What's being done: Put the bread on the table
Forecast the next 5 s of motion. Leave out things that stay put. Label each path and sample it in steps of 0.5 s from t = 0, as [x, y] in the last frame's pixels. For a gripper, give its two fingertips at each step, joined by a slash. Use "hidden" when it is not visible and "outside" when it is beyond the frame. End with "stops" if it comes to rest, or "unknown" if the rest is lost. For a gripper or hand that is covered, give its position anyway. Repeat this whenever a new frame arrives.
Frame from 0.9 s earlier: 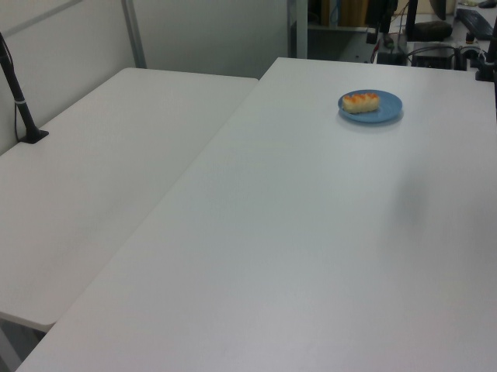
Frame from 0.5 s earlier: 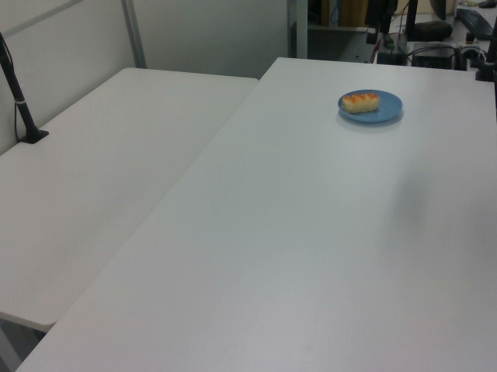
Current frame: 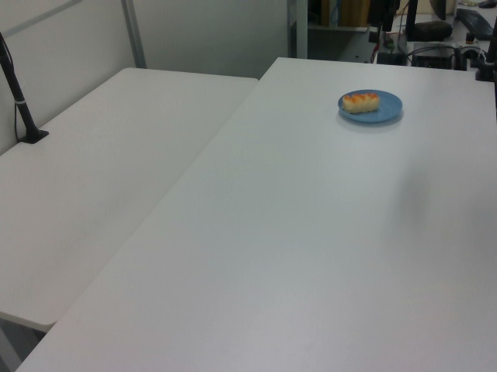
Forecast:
gripper: [385, 32]/[373, 43] [400, 23]/[397, 36] [384, 53]/[383, 68] [374, 73]/[372, 89] [372, 86]/[370, 103] [372, 92]/[371, 102] [369, 88]/[368, 94] [366, 70]/[367, 75] [357, 84]/[356, 90] [371, 66]/[369, 80] [364, 81]/[359, 97]

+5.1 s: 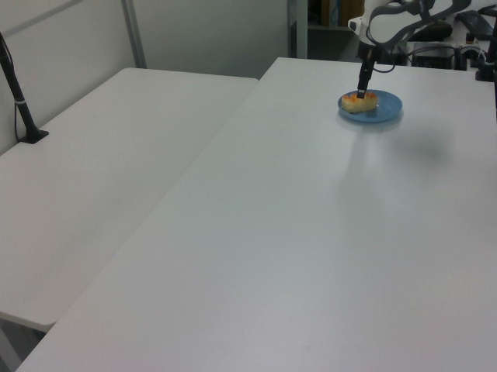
golden bread roll: [360, 102] [360, 102] [360, 102] [359, 97] [351, 92] [336, 105] [322, 137] [318, 161] [317, 169] stops
gripper: [364, 82]/[360, 98] [371, 80]/[367, 97] [369, 92]/[367, 103] [367, 94]/[366, 96] [361, 83]/[360, 85] [344, 98]/[342, 100] [334, 136]/[332, 139] [325, 156]/[323, 158] [329, 165]/[322, 173] [338, 138]/[321, 158] [366, 68]/[347, 85]

